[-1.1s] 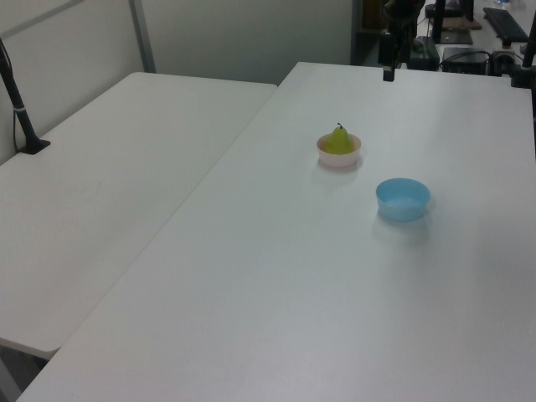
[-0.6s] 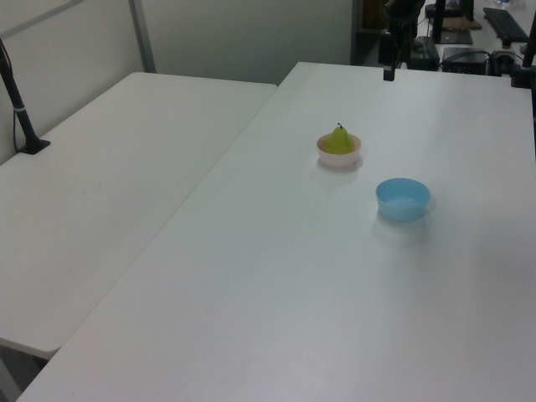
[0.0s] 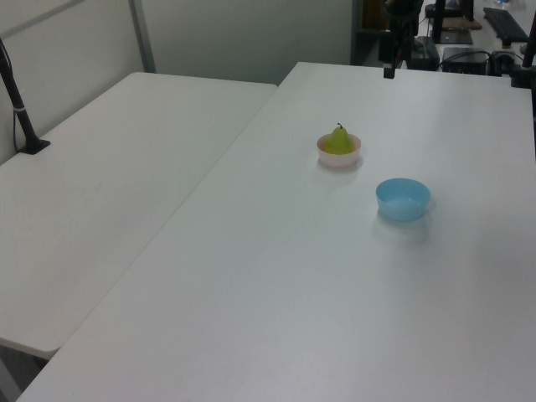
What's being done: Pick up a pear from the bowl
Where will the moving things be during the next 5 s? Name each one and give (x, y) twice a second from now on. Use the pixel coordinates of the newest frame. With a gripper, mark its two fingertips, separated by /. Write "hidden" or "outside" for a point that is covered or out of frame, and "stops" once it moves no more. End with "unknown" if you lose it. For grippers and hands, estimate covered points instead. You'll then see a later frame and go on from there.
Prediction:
green pear: (339, 142) (339, 142) (339, 142) (339, 142) (339, 142) (339, 142) (339, 142) (339, 142) (333, 134) (333, 113) (347, 101)
gripper: (405, 60)/(389, 77) (386, 64)/(369, 80) (371, 77)/(355, 93) (358, 98)/(342, 114) (348, 119)/(335, 134) (344, 129)/(332, 144) (344, 135)/(334, 150) (343, 138)/(334, 150) (338, 127)/(329, 140) (339, 106)/(329, 118) (353, 95)/(343, 107)

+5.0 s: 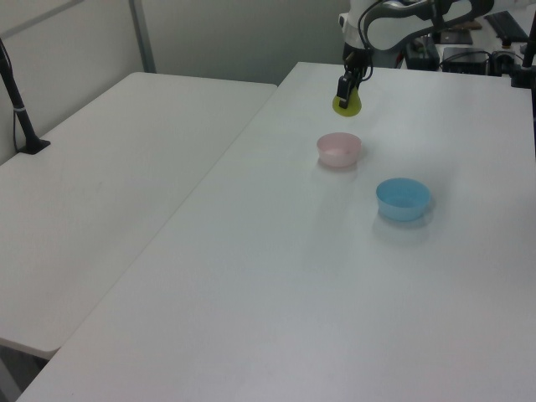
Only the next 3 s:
green pear: (347, 101) (346, 111) (343, 120) stops
gripper: (353, 95)/(343, 107) (351, 105)/(342, 117) (349, 112)/(340, 124) (348, 100)/(336, 115) (349, 85)/(335, 101) (374, 66)/(361, 84) (396, 58)/(380, 76)

